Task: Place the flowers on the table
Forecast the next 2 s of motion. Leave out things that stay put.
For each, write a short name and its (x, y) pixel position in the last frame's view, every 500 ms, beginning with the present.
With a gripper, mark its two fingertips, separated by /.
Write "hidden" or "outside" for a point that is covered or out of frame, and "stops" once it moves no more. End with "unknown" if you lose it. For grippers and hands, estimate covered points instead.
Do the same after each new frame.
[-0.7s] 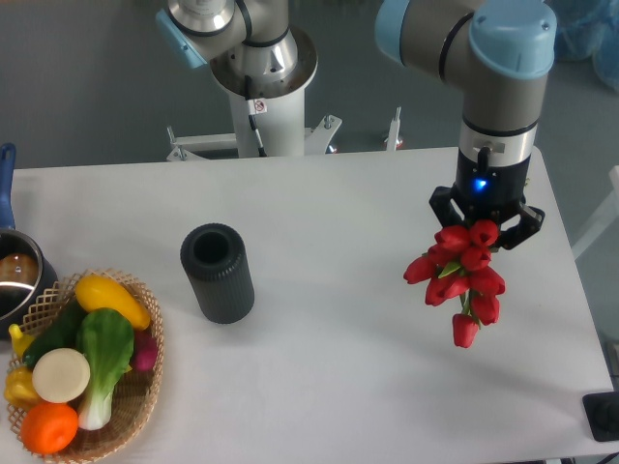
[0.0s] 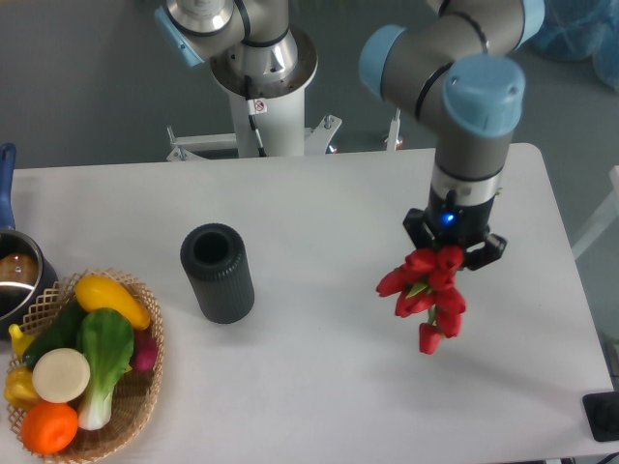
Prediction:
red tulip bouquet: (429, 290) (412, 317) (382, 335) (357, 339) (358, 339)
gripper: (452, 271)/(446, 269) (429, 308)/(422, 305) (436, 321)/(397, 304) (453, 320)/(398, 298) unknown

